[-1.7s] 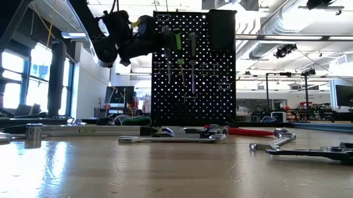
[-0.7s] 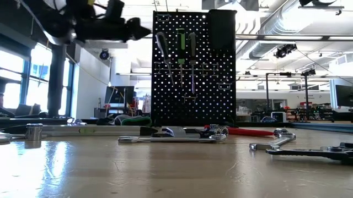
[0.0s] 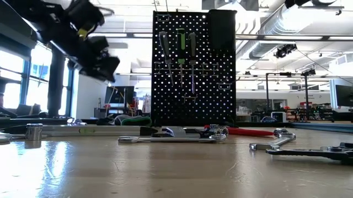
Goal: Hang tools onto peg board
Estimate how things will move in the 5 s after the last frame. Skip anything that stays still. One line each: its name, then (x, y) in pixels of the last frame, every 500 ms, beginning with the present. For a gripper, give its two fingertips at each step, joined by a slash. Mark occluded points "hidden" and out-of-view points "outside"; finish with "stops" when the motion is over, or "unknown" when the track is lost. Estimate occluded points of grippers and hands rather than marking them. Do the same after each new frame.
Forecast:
blue-handled screwdriver: (70, 122) (70, 122) (70, 122) (70, 122) (74, 122) (82, 122) (101, 99) (125, 51) (137, 28) (143, 25) (149, 23)
robot's left gripper: (105, 80)/(114, 81) (82, 100)/(91, 102) (70, 107)/(81, 109) (73, 119)/(84, 120) (84, 127)/(94, 129) (91, 130)/(95, 130) (125, 101)/(128, 100) (145, 32)/(147, 30) (141, 5)/(144, 3) (148, 10)/(151, 8) (150, 4)/(152, 1)
robot's right gripper: (295, 3)/(286, 5) outside/(283, 2) outside outside outside outside outside outside outside outside outside

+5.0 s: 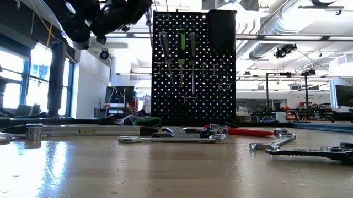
blue-handled screwdriver: (149, 23) (154, 6) hidden hidden hidden hidden hidden (168, 0) (174, 0) (182, 0) (182, 0)
robot's left gripper: (150, 4)/(152, 1) outside outside outside outside outside outside outside outside outside outside

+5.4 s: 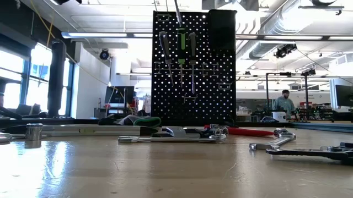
blue-handled screwdriver: (175, 1) (156, 1) (150, 18) (154, 30) (156, 42) (157, 54) (158, 58) stops
robot's left gripper: outside outside outside (156, 13)/(159, 13) (158, 24)/(161, 23) (161, 39)/(163, 39) (159, 46)/(163, 44) (155, 40)/(160, 38) (147, 32)/(151, 29) (144, 23)/(146, 18) (126, 45)/(122, 40)
robot's right gripper: outside outside outside outside outside outside outside outside outside (267, 17)/(267, 18) (208, 50)/(209, 50)

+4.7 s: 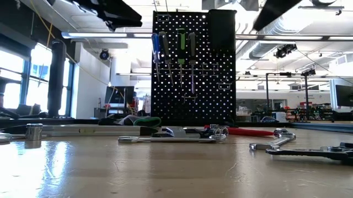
silver and black spirit level: (81, 130) (81, 130) (81, 130) (80, 130) (77, 130) (85, 128) (92, 115) (104, 106) (123, 96) (146, 80) (171, 41)
robot's left gripper: (142, 24)/(141, 19) (112, 66)/(107, 62) (98, 89)/(91, 85) (91, 94)/(85, 90) (96, 92)/(90, 88) (100, 95)/(94, 92) (113, 106)/(103, 93) (115, 128)/(106, 114) (133, 116)/(131, 113) (151, 97)/(148, 94) (188, 48)/(186, 46)
robot's right gripper: (249, 31)/(250, 31) (184, 67)/(185, 65) (152, 99)/(152, 97) (141, 127)/(141, 124) (140, 145)/(141, 140) (148, 136)/(147, 129) (157, 111)/(154, 101) (164, 104)/(160, 92) (179, 97)/(175, 86) (201, 68)/(196, 59) outside/(227, 5)

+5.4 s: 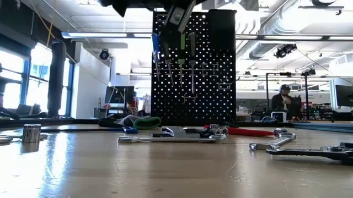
silver and black spirit level: (186, 2) (188, 0) (186, 0) (186, 0) (187, 0) (191, 0) (195, 0) (198, 0) hidden hidden hidden
robot's left gripper: outside outside outside outside outside outside outside outside (167, 15)/(162, 8) (160, 30)/(153, 24) (149, 51)/(143, 45)

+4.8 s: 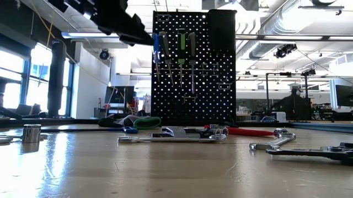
robot's left gripper: (153, 43)/(147, 37) (150, 51)/(143, 45) (153, 46)/(147, 39) (153, 46)/(147, 39) (153, 46)/(147, 39) (153, 46)/(147, 39) (148, 56)/(143, 50) (126, 79)/(119, 75) (111, 80)/(102, 76) (101, 114)/(87, 113) (118, 121)/(105, 122)
robot's right gripper: outside outside outside outside outside outside/(217, 1) outside outside outside (259, 6)/(246, 18) (246, 44)/(235, 55)

